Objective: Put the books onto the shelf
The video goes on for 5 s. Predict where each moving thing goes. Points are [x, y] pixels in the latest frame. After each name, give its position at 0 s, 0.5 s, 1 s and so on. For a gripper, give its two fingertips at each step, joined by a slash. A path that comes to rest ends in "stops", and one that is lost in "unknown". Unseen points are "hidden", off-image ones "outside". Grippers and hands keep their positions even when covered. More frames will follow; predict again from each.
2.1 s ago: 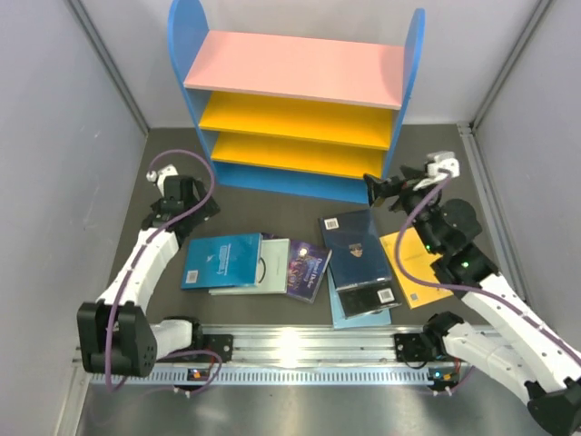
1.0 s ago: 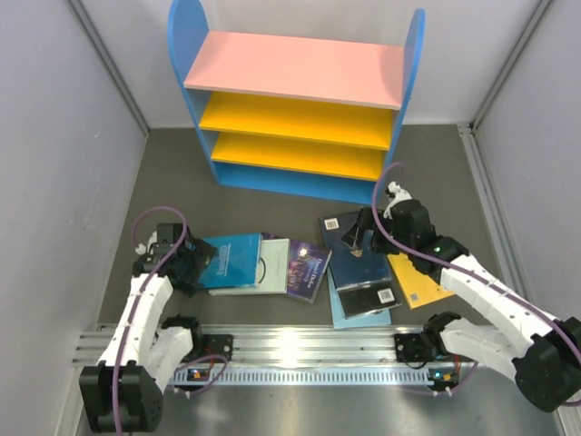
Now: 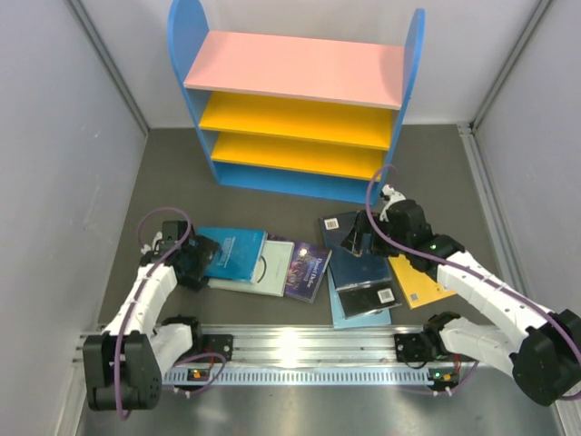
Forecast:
teal book: [227, 254] [230, 235] [233, 224] [235, 204] [252, 156] [271, 125] [277, 65] [327, 56] [356, 71] [361, 76] [360, 77]
pale green book: [252, 265] [251, 265] [246, 271] [239, 281] stops
purple galaxy-cover book: [286, 267] [286, 267] [285, 271] [280, 286] stops
robot's left gripper: [207, 282]/[220, 254] [210, 246]/[213, 238] [203, 231]/[206, 226] [209, 195]/[214, 191] [236, 120]/[240, 116] [248, 94]/[249, 89] [250, 39]/[250, 33] [300, 33]/[300, 26] [336, 46]/[343, 23] [294, 44]/[313, 18] [232, 96]/[261, 75]
robot's right gripper: [343, 243]/[369, 246] [342, 248]/[368, 250] [341, 249]/[368, 250] [342, 228]/[368, 228] [355, 223]/[381, 224] [353, 223]/[378, 226] [348, 221]/[372, 225] [345, 220]/[369, 225] [344, 221]/[368, 226] [346, 221]/[369, 226] [323, 225]/[347, 224]

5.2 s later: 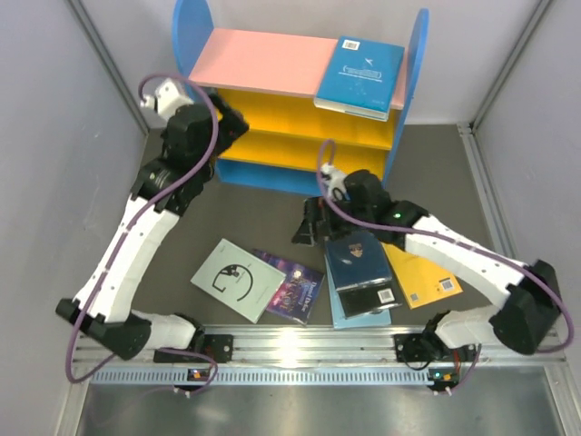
pale green book: [239, 281] [239, 281] [239, 281] [239, 281] [240, 281] [241, 281] [239, 248] [241, 233] [240, 222] [250, 206] [255, 211]
robot's left gripper: [210, 138]/[239, 115] [204, 273]/[226, 249] [210, 292]/[230, 267] [215, 295]/[224, 283] [216, 294]/[221, 288] [201, 278]/[222, 254] [192, 240]/[214, 215] [205, 218]/[221, 195] [221, 204]/[226, 192] [233, 181]/[238, 169] [242, 139]/[242, 139]
robot's right gripper: [294, 240]/[317, 233] [255, 252]/[277, 245] [233, 235]/[254, 231] [221, 243]/[239, 242] [225, 258]/[232, 258] [234, 257]/[235, 257] [236, 219]/[238, 219] [249, 198]/[251, 200] [252, 187]/[252, 189] [262, 176]/[260, 186] [270, 189]/[270, 191]

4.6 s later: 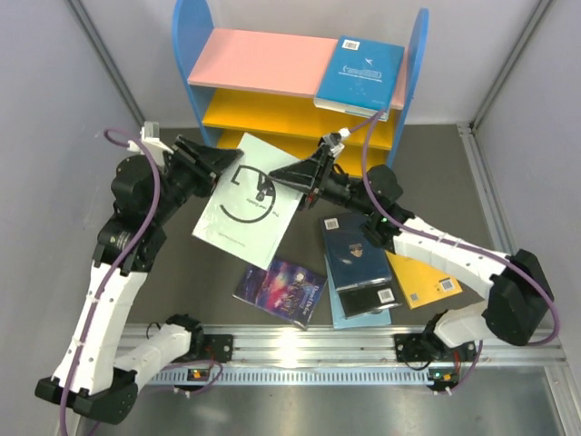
pale green book: [253, 201] [255, 215] [277, 210] [277, 211] [278, 212] [277, 212] [277, 174] [272, 144] [264, 125] [306, 83] [358, 40]
robot's left gripper: [234, 163]/[240, 151] [248, 148]/[248, 147] [249, 171]/[255, 165] [256, 185]/[264, 180] [248, 193]/[261, 187] [266, 198]/[267, 196] [266, 170]/[268, 167] [258, 125]/[259, 121] [246, 110]/[246, 106] [235, 134]/[240, 119] [232, 141]/[239, 122]
robot's right gripper: [268, 175]/[265, 187] [269, 190]/[269, 193] [292, 186]/[292, 189] [293, 186]/[293, 190] [293, 186]/[293, 189] [292, 187]/[291, 190] [306, 169]/[296, 186] [292, 171]/[287, 181] [278, 160]/[278, 163] [349, 80]/[349, 83] [368, 65]/[368, 70]

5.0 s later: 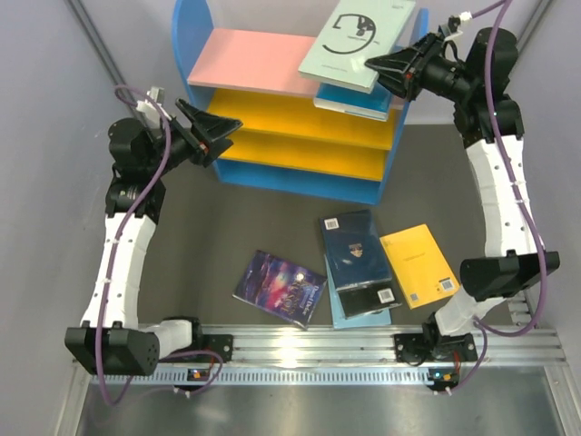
pale green book: [358, 39] [362, 50] [366, 62] [370, 73] stops
navy book with emblem: [355, 250] [355, 250] [355, 250] [355, 250] [355, 250] [355, 250] [354, 250] [339, 245] [335, 241] [338, 236] [330, 216]
robot's left gripper: [231, 140]/[239, 121] [235, 140]/[240, 118] [235, 144]/[241, 123] [230, 164]/[242, 143] [238, 203]/[257, 184] [292, 231]/[314, 216] [310, 231]/[331, 217] [309, 238]/[329, 224] [314, 241]/[322, 234] [320, 231]/[322, 229] [303, 205]/[304, 201]
robot's right gripper: [366, 64]/[366, 69] [377, 70]/[377, 79] [395, 69]/[397, 100] [396, 96]/[404, 125] [396, 162]/[409, 170] [381, 213]/[400, 231] [375, 248]/[383, 253] [351, 254]/[358, 258] [348, 253]/[355, 257] [341, 241]/[361, 252] [340, 219]/[357, 233]

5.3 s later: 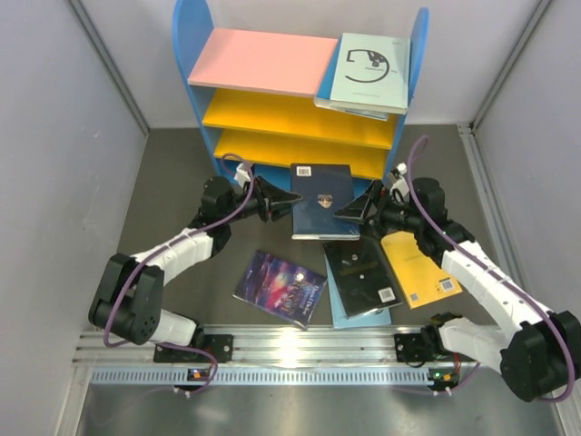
navy book with emblem: [324, 202] [321, 189] [314, 162] [335, 75] [361, 38] [370, 53] [372, 73] [371, 77] [371, 77] [367, 69] [366, 67]
robot's left gripper: [302, 201]/[302, 197] [297, 192]/[297, 187] [262, 204]/[265, 187] [260, 210]/[264, 193] [258, 209]/[264, 192] [258, 210]/[263, 193] [257, 210]/[261, 194] [256, 212]/[262, 196] [259, 210]/[265, 193] [259, 206]/[265, 190] [259, 200]/[265, 184]
robot's right gripper: [335, 214]/[346, 227] [339, 203]/[341, 205] [337, 189]/[339, 190] [351, 93]/[351, 96] [383, 50]/[383, 55] [391, 56]/[392, 66] [422, 33]/[422, 70] [423, 58]/[428, 90] [376, 112]/[376, 112] [337, 99]/[337, 99] [333, 91]/[333, 91]

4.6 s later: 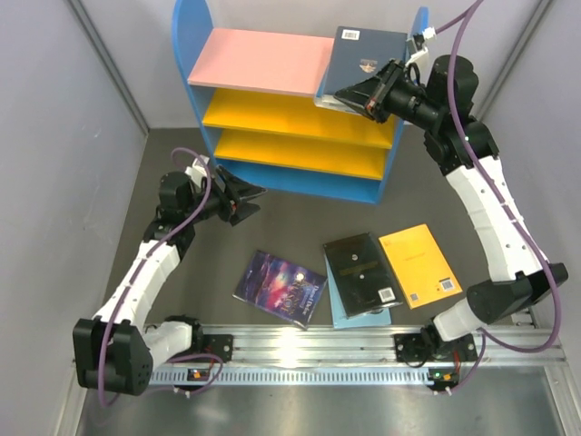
black book: [362, 275] [362, 275] [362, 275] [362, 275] [358, 273] [351, 272] [344, 255] [338, 228] [329, 205] [319, 194] [311, 183]
robot's left gripper: [259, 206]/[265, 189] [258, 198]/[265, 182] [296, 244]/[316, 232] [316, 256]/[337, 247] [322, 260]/[343, 251] [326, 259]/[344, 248] [327, 258]/[344, 247] [296, 231]/[308, 214] [305, 225]/[306, 219] [291, 211]/[291, 208] [283, 190]/[283, 187]
robot's right gripper: [334, 94]/[334, 94] [337, 91]/[337, 91] [359, 211]/[379, 228] [375, 250]/[399, 268] [370, 271]/[387, 284] [368, 263]/[377, 271] [356, 264]/[357, 265] [351, 211]/[353, 213] [343, 202]/[343, 204] [326, 187]/[325, 192] [324, 174]/[323, 189]

